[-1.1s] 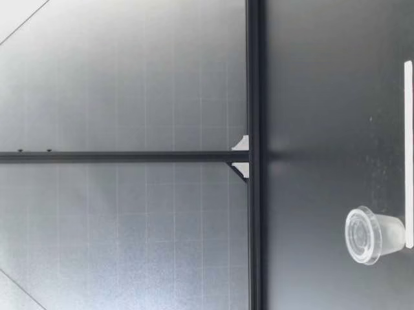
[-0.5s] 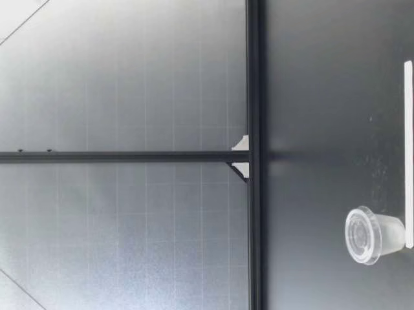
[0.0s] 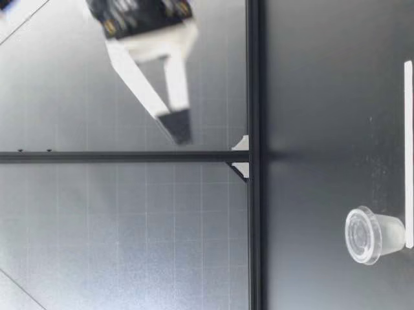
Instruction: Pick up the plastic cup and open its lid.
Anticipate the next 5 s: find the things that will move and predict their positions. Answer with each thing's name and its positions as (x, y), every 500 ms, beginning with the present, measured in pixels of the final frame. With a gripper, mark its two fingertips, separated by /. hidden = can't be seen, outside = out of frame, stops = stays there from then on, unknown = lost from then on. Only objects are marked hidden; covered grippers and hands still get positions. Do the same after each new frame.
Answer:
translucent plastic cup: (380, 235) (380, 235) (380, 235) (380, 235) (378, 238) (376, 242) (331, 225) (212, 192) (132, 171) (129, 162) (144, 161)
clear round plastic lid: (363, 235) (363, 235) (363, 235) (363, 235) (367, 232) (372, 227) (325, 214) (196, 186) (114, 166) (111, 158) (185, 136)
robot's left gripper: outside (325, 288)/outside (350, 255)/(389, 274) (365, 239)/(406, 255) (367, 233)/(408, 247) (368, 230)/(408, 244) (369, 227)/(389, 234) (210, 188)/(214, 192) (131, 163)/(123, 166) (149, 158)/(139, 161) (150, 157)/(141, 160)
robot's right gripper: (163, 129)/(163, 129) (217, 174)/(217, 174) (263, 206)/(263, 206) (300, 210)/(300, 210) (338, 203)/(338, 203) (349, 201)/(349, 201) (292, 186)/(292, 186) (113, 121)/(112, 122) (61, 73)/outside (138, 108)/(65, 115) (142, 120)/(76, 125)

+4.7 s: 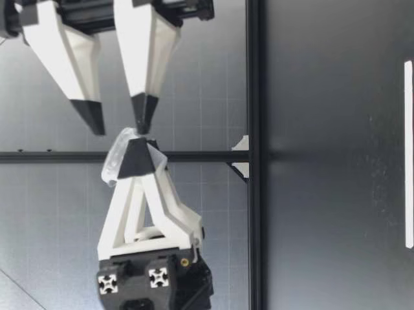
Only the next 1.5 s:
translucent plastic cup: (137, 160) (149, 161) (161, 162) (168, 163)
clear round plastic lid: (120, 156) (228, 123) (337, 90) (402, 70)
robot's left gripper: (150, 158)/(142, 160) (150, 157)/(142, 161) (168, 161)/(161, 164) (175, 163)/(177, 168)
robot's right gripper: (139, 118)/(70, 124) (141, 121)/(75, 125) (60, 94)/outside (70, 64)/(63, 75)

